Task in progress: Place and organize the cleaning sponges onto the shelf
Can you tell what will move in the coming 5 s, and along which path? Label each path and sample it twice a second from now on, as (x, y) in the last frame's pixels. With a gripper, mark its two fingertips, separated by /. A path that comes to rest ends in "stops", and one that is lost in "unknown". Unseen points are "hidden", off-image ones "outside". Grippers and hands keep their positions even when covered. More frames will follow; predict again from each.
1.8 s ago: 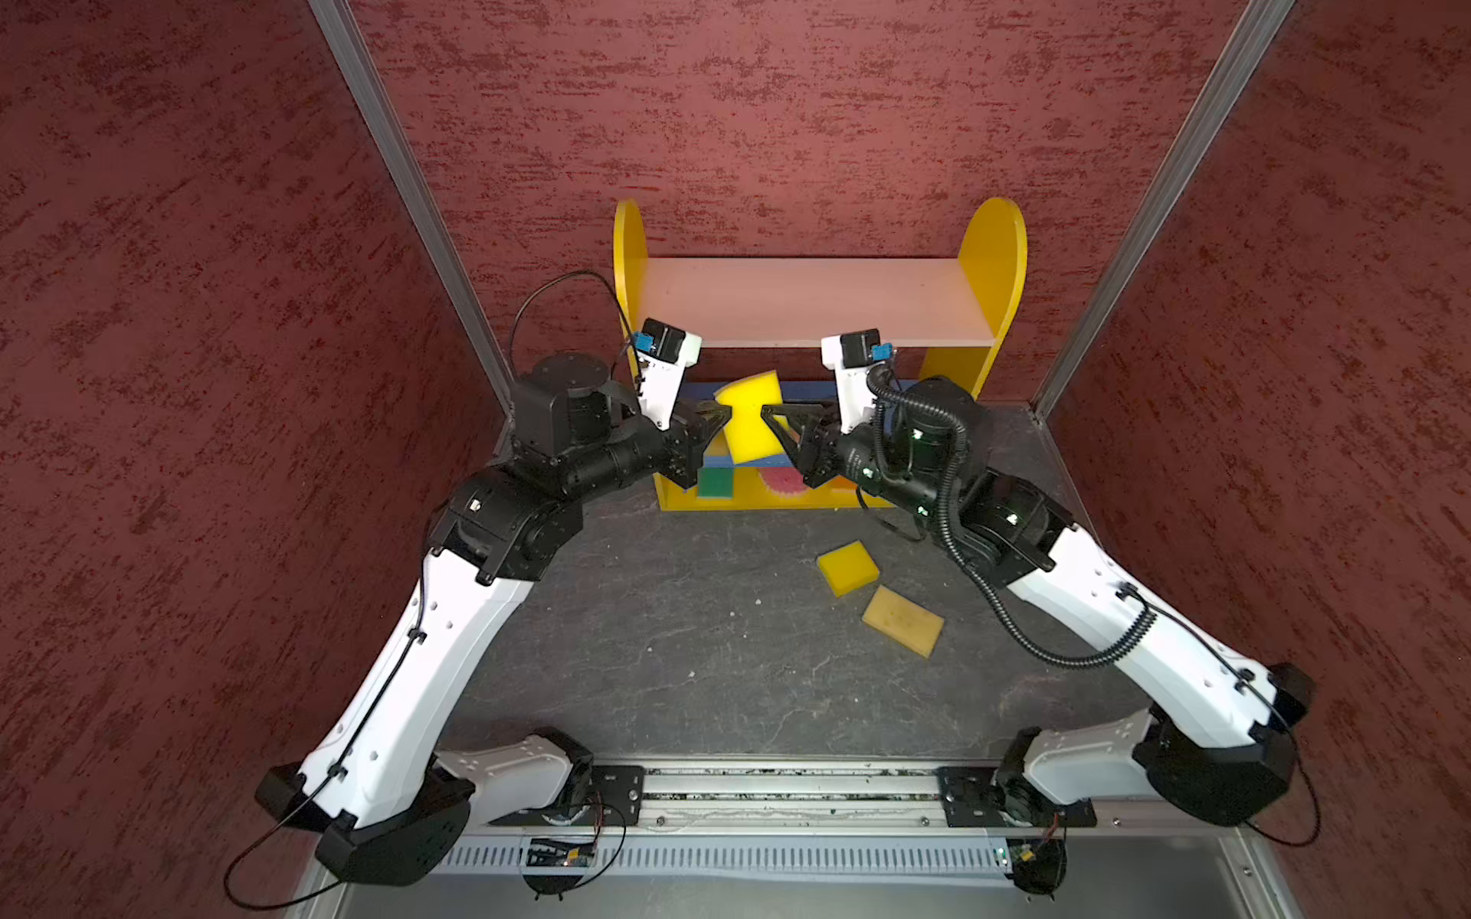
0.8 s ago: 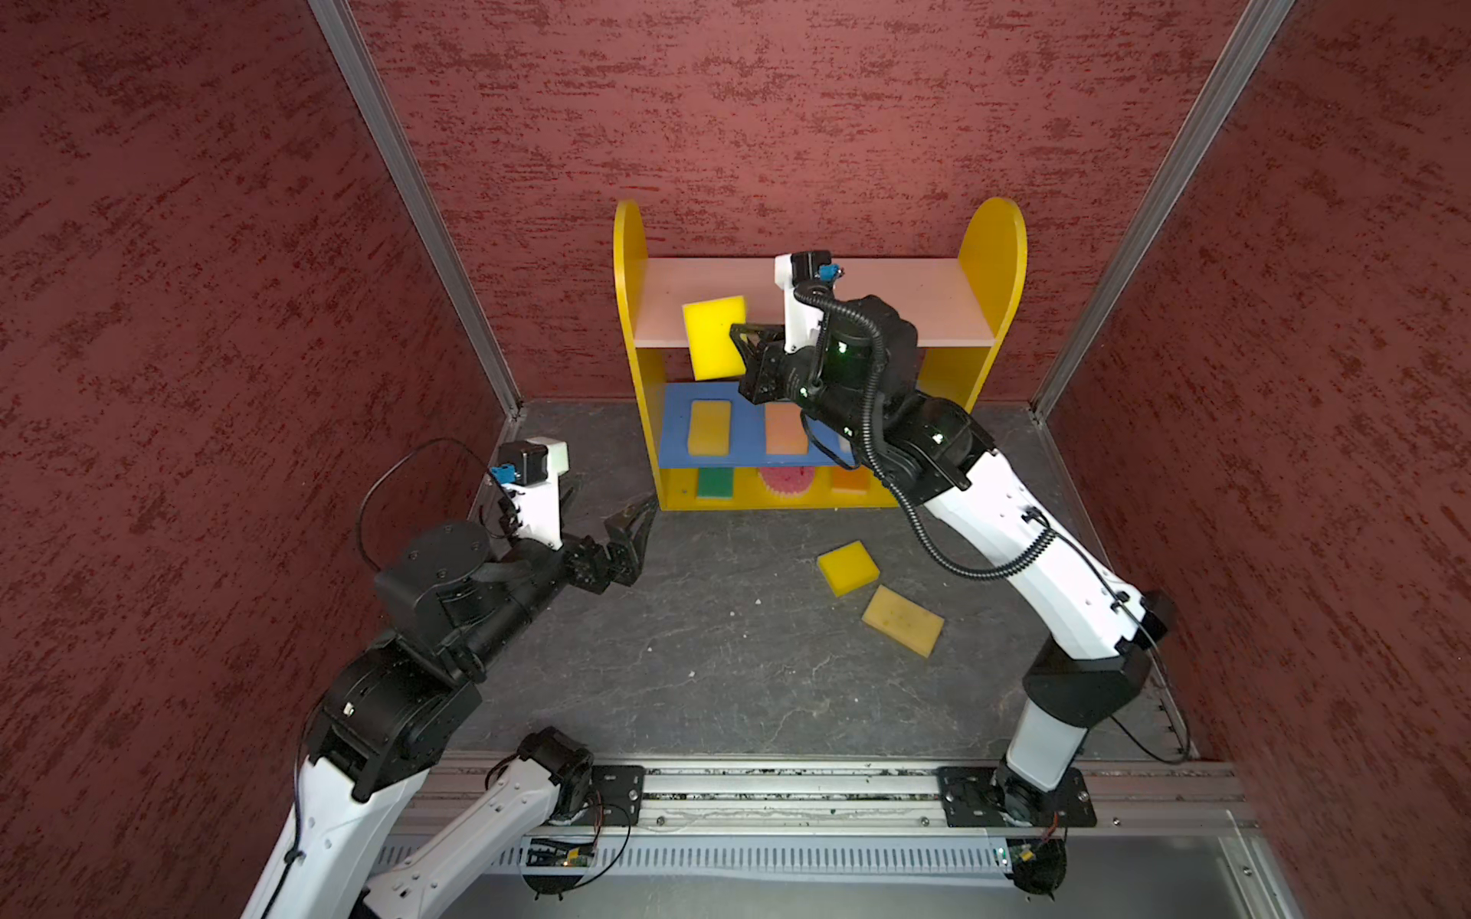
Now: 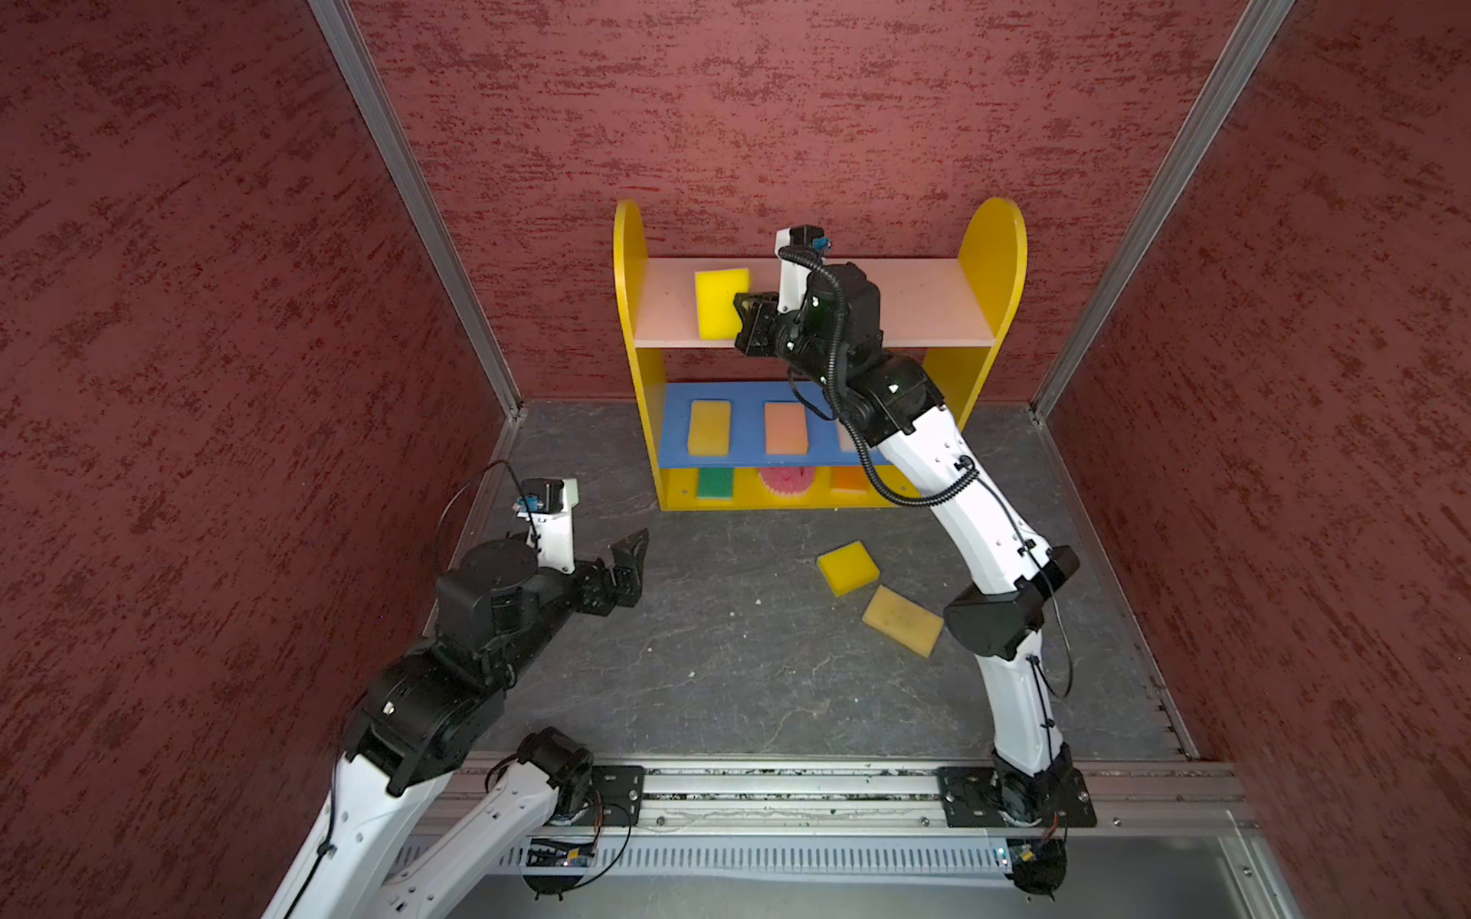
robot's left gripper: (577, 525)/(647, 533) (614, 387)/(684, 391) (677, 267)/(707, 269) (701, 282)/(720, 282) (723, 297)/(738, 296) (721, 295)/(736, 294) (707, 290)/(718, 288) stops
robot's right gripper: (744, 296)/(744, 296) (744, 294)/(744, 294) (743, 295)/(744, 295) (741, 292)/(749, 293) (739, 287)/(759, 288) (744, 282)/(772, 284) (747, 293)/(773, 294) (761, 306)/(761, 306) (760, 299)/(760, 299) (753, 289)/(753, 289) (753, 290)/(753, 290)

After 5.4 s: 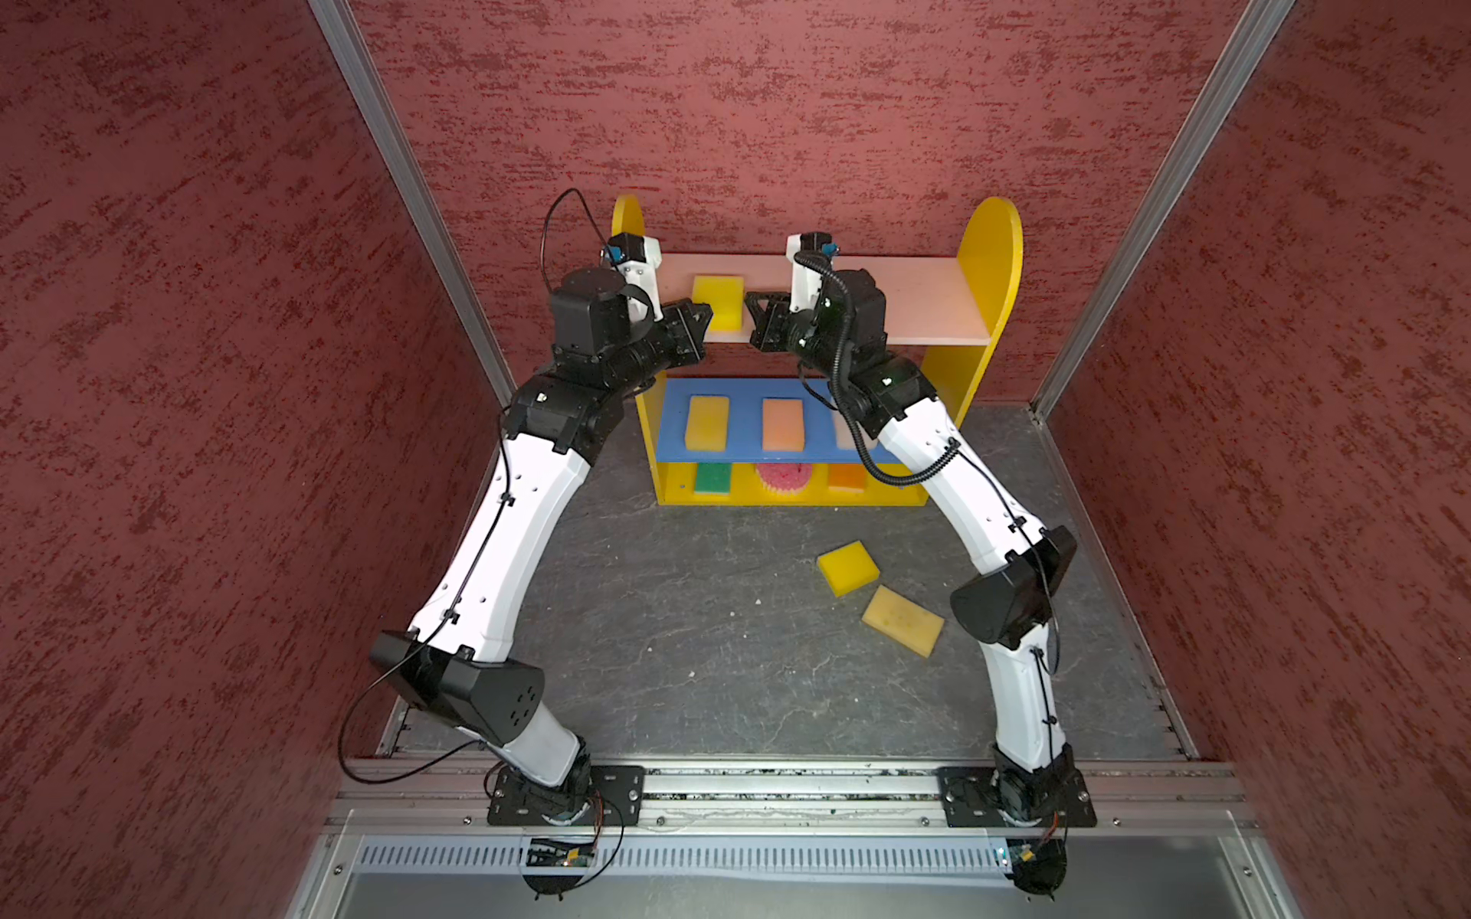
robot's left gripper: (708, 309)/(709, 309) (731, 319)/(732, 319) (735, 307)/(737, 307) (729, 309)/(730, 309) (722, 310)/(723, 310) (735, 311)/(735, 311) (737, 312)/(738, 311) (692, 308)/(694, 307) (610, 407)/(621, 405) (603, 519)/(652, 501) (612, 546)/(658, 525)
robot's right gripper: (755, 294)/(756, 294) (756, 294)/(760, 294) (759, 295)/(764, 295) (762, 294)/(768, 294) (761, 293)/(769, 293) (761, 293)/(769, 293) (762, 293)/(773, 294) (802, 308)/(822, 310) (891, 395)/(913, 398) (878, 564)/(911, 569) (845, 570)/(882, 581)

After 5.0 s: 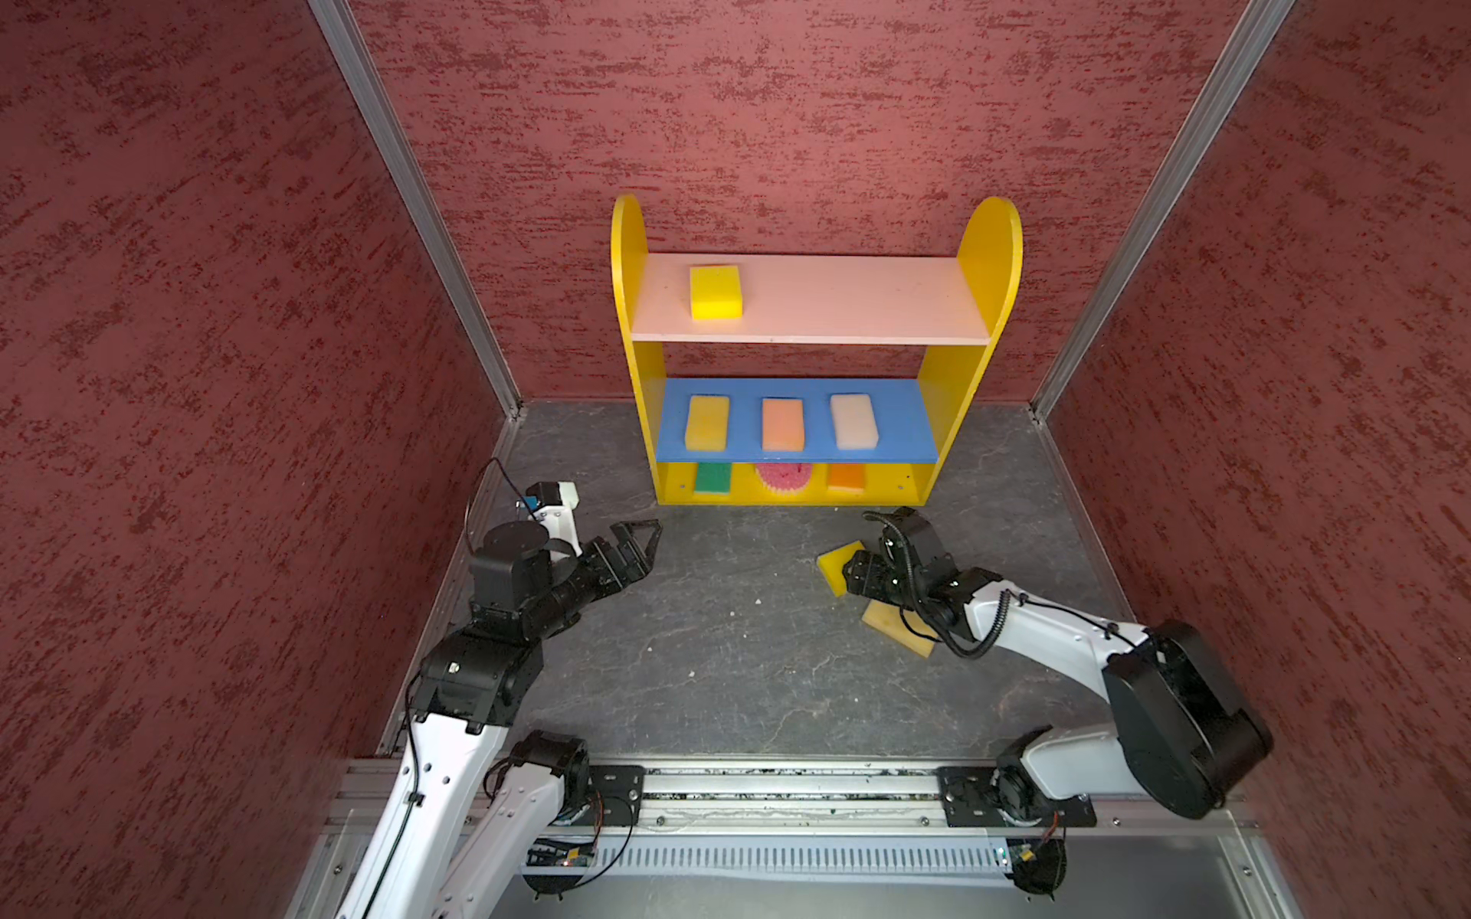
yellow square sponge: (848, 567) (804, 554) (768, 561) (753, 563) (731, 567) (731, 566) (731, 565) (745, 551) (765, 525) (798, 459) (808, 378)
robot's left gripper: (612, 546)/(658, 525) (602, 551)/(649, 528) (610, 546)/(653, 521) (622, 541)/(647, 522) (634, 555)/(652, 540) (681, 578)/(702, 566) (704, 571)/(716, 564) (732, 579)/(744, 573) (716, 524)/(740, 516) (655, 484)/(687, 479) (644, 413)/(671, 410)
robot's right gripper: (845, 570)/(882, 581) (801, 544)/(826, 551) (783, 564)/(810, 567) (759, 552)/(767, 553) (753, 542)/(758, 543) (748, 577)/(767, 580) (736, 574)/(749, 576) (752, 559)/(752, 559) (777, 532)/(777, 532) (811, 472)/(811, 472) (837, 396)/(837, 396)

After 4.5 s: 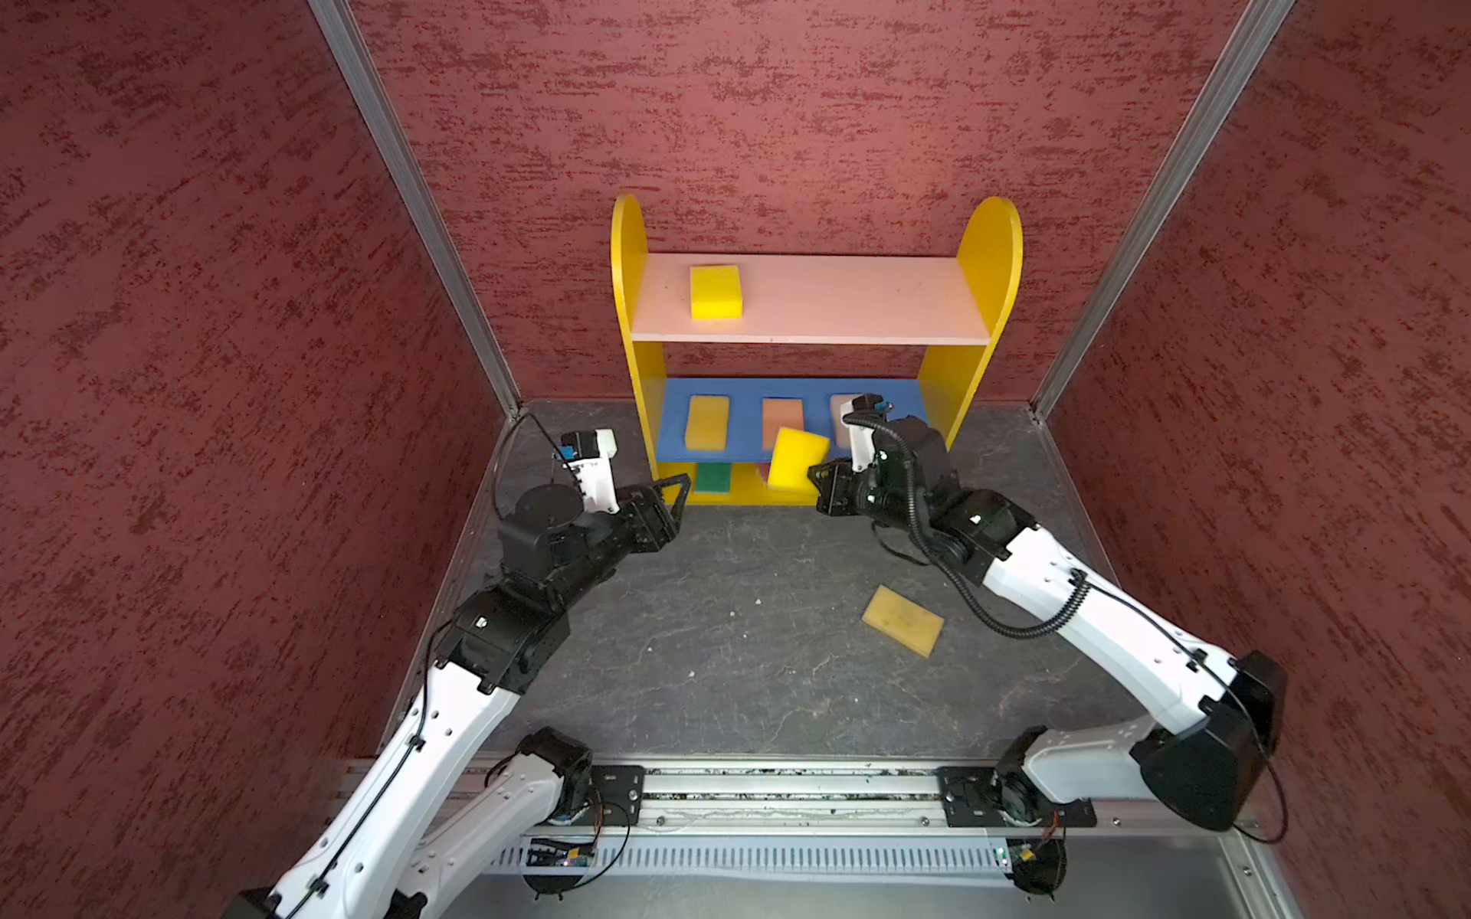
yellow square sponge: (798, 459) (808, 378) (816, 312) stops
robot's left gripper: (655, 484)/(687, 479) (644, 413)/(671, 410) (667, 278)/(677, 275) (732, 309)/(739, 307) (827, 304)/(837, 303) (827, 318)/(839, 317) (806, 309)/(819, 307) (774, 309)/(784, 306) (715, 306)/(716, 306) (713, 310)/(714, 310) (713, 318)/(714, 317)
robot's right gripper: (811, 472)/(811, 472) (837, 396)/(837, 396) (840, 312)/(840, 312) (843, 310)/(843, 310) (833, 308)/(833, 308) (824, 307)/(834, 307) (825, 297)/(850, 298) (855, 324)/(855, 324) (806, 333)/(806, 333) (804, 320)/(804, 320) (817, 325)/(817, 325)

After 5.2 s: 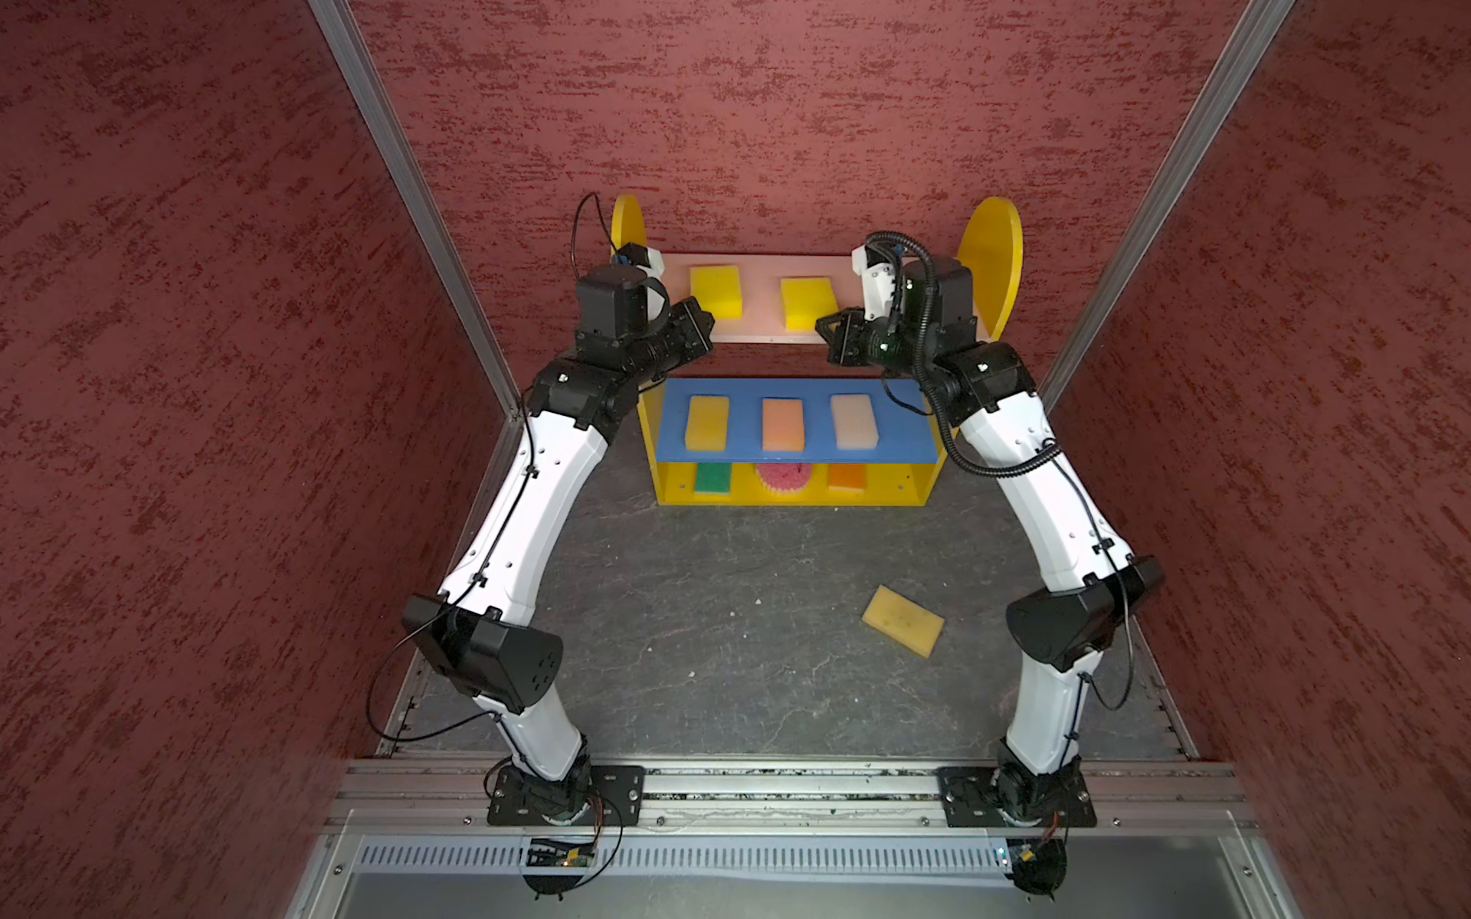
robot's left gripper: (709, 317)/(710, 317) (710, 318)/(712, 318) (711, 319)/(712, 318) (707, 320)/(708, 319) (700, 318)/(701, 318) (697, 317)/(698, 316) (696, 313)/(697, 312) (696, 314)/(697, 314) (694, 322)/(695, 322) (671, 446)/(673, 446) (621, 518)/(628, 515)
robot's right gripper: (821, 323)/(821, 323) (817, 324)/(817, 324) (814, 319)/(814, 319) (832, 344)/(832, 344) (849, 349)/(849, 349) (849, 354)/(849, 354) (857, 355)/(857, 355) (854, 357)/(862, 357) (896, 427)/(921, 428) (903, 437)/(903, 437) (839, 347)/(839, 347)

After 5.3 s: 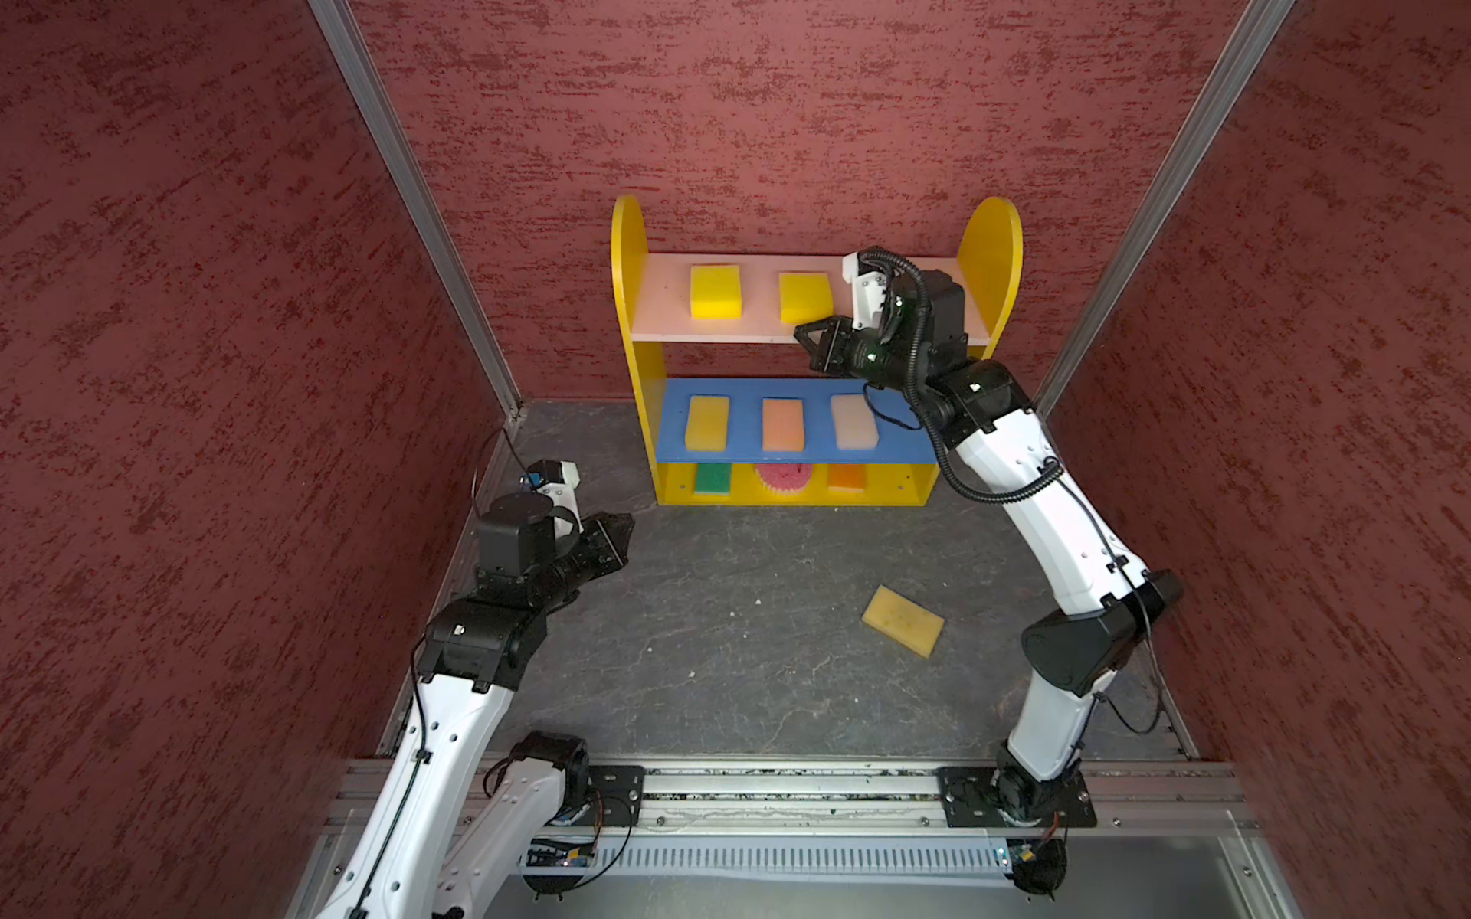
tan rectangular sponge: (903, 620) (903, 620) (903, 620) (903, 620) (903, 620) (903, 620) (903, 620) (897, 617) (867, 602) (837, 586) (827, 581)
robot's left gripper: (625, 522)/(632, 519) (621, 518)/(627, 515) (622, 518)/(628, 514) (623, 519)/(629, 516) (623, 519)/(629, 516) (625, 520)/(631, 516) (610, 547)/(652, 523) (655, 569)/(695, 552) (695, 614)/(732, 602) (713, 639)/(752, 627) (704, 646)/(741, 631)
robot's right gripper: (802, 329)/(802, 329) (795, 333)/(795, 333) (796, 323)/(796, 323) (799, 321)/(799, 321) (803, 315)/(803, 315) (805, 330)/(805, 330) (901, 468)/(936, 474) (920, 575)/(974, 593) (911, 628)/(946, 645) (828, 615)/(854, 625) (795, 614)/(826, 619)

